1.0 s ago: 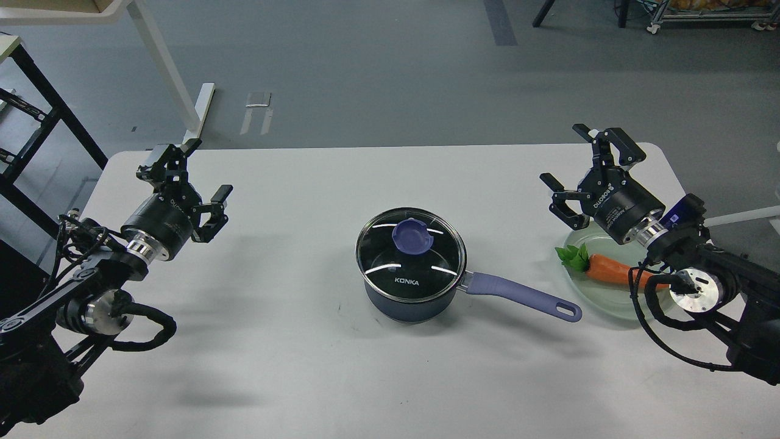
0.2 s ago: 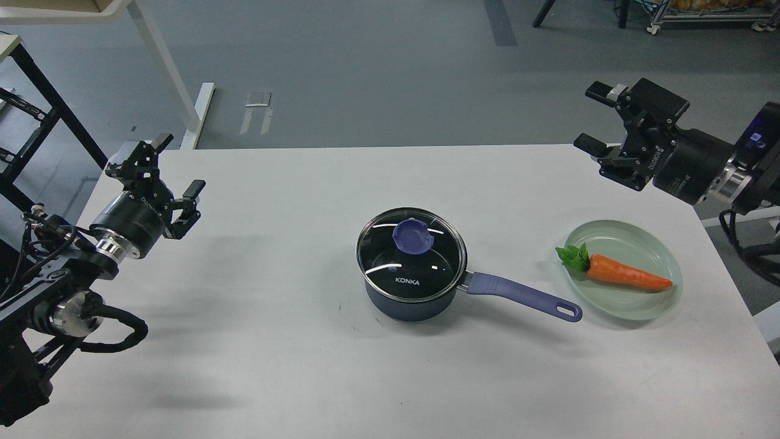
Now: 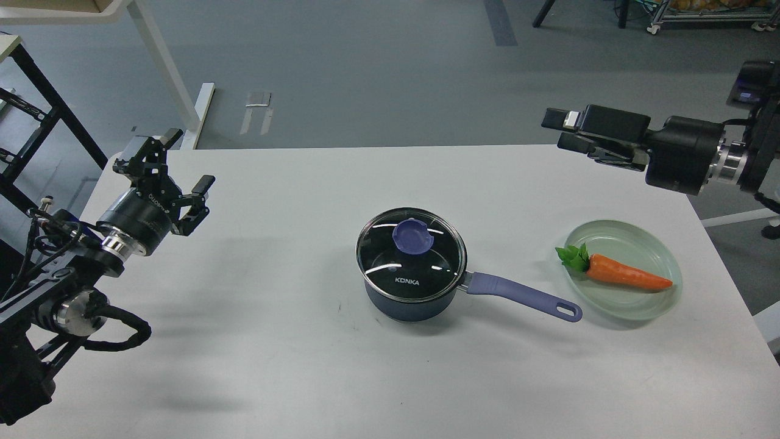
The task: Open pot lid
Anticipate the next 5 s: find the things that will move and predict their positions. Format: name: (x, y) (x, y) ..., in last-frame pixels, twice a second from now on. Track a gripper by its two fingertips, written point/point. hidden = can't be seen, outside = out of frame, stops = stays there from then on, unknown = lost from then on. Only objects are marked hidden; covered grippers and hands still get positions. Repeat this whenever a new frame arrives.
glass pot lid with blue knob: (411, 254) (411, 254) (411, 254) (411, 254) (411, 255) (411, 256) (412, 256) (412, 256) (412, 256) (417, 253) (355, 204)
robot's left gripper: (174, 133)/(205, 175) (182, 123)/(215, 166) (184, 121)/(217, 164) (185, 117)/(218, 161) (201, 120)/(227, 164) (363, 138)/(340, 132) (425, 246)/(408, 196) (425, 249)/(407, 201) (420, 262)/(404, 218) (426, 248)/(419, 230) (392, 198)/(385, 179)
robot's right gripper: (549, 114)/(562, 137) (512, 272)/(532, 229) (515, 316)/(529, 273) (514, 311)/(522, 287) (515, 310)/(519, 295) stops

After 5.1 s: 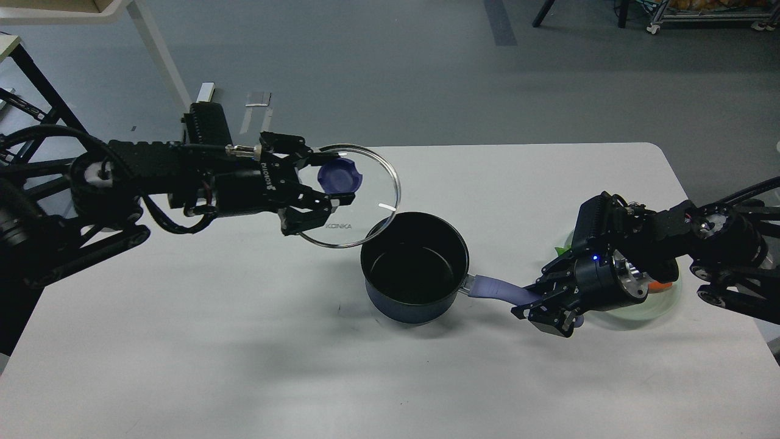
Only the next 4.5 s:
glass pot lid with blue knob: (345, 196) (208, 262) (191, 286) (191, 295) stops
robot's left gripper: (365, 192)/(357, 172) (210, 250)/(198, 235) (194, 277)/(180, 261) (195, 296)/(169, 268) (195, 276)/(160, 249) (143, 93)/(149, 139) (102, 83)/(139, 131) (116, 96)/(151, 144) (119, 95)/(155, 141) (145, 119)/(178, 165)
robot's right gripper: (517, 311)/(522, 296) (517, 312)/(522, 297) (517, 312)/(522, 297) (517, 312)/(522, 297) (517, 312)/(522, 297) (517, 313)/(523, 295) (519, 321)/(533, 277) (514, 229)/(540, 196) (574, 12)/(567, 68) (614, 43)/(583, 94)

